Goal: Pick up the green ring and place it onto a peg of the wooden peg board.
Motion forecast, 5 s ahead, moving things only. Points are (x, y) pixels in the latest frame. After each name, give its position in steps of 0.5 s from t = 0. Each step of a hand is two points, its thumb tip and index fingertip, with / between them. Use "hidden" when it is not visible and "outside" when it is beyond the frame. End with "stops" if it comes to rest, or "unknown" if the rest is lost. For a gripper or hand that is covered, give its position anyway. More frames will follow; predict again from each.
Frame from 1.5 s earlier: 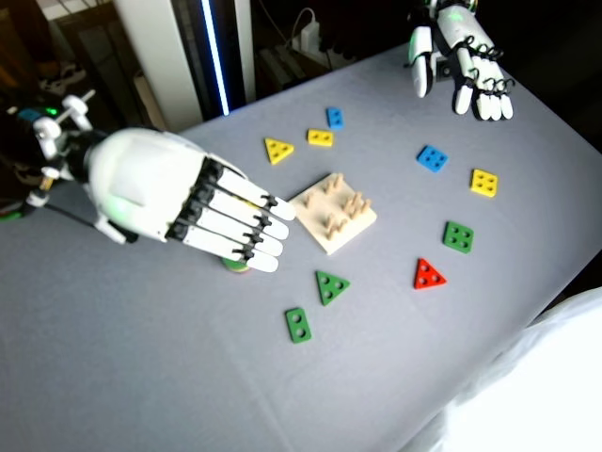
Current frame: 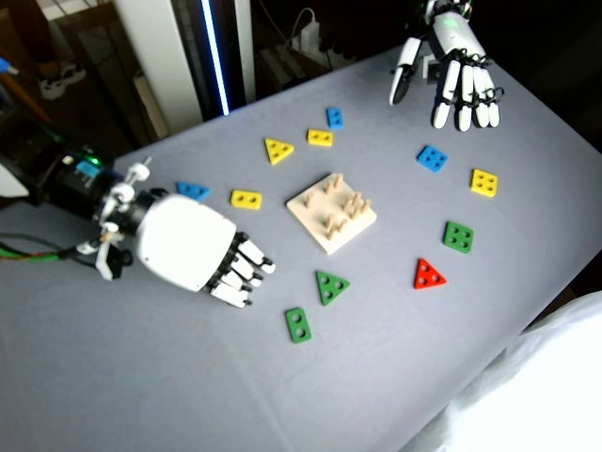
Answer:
left robot hand: (229, 247)/(272, 269) (230, 249)/(273, 269) (230, 250)/(270, 264) (229, 250)/(263, 256) (258, 220)/(287, 220) (291, 188)/(317, 186) (297, 184)/(320, 183) (296, 188)/(318, 187) (299, 192)/(321, 192) (304, 194)/(330, 192) (307, 193)/(349, 188)

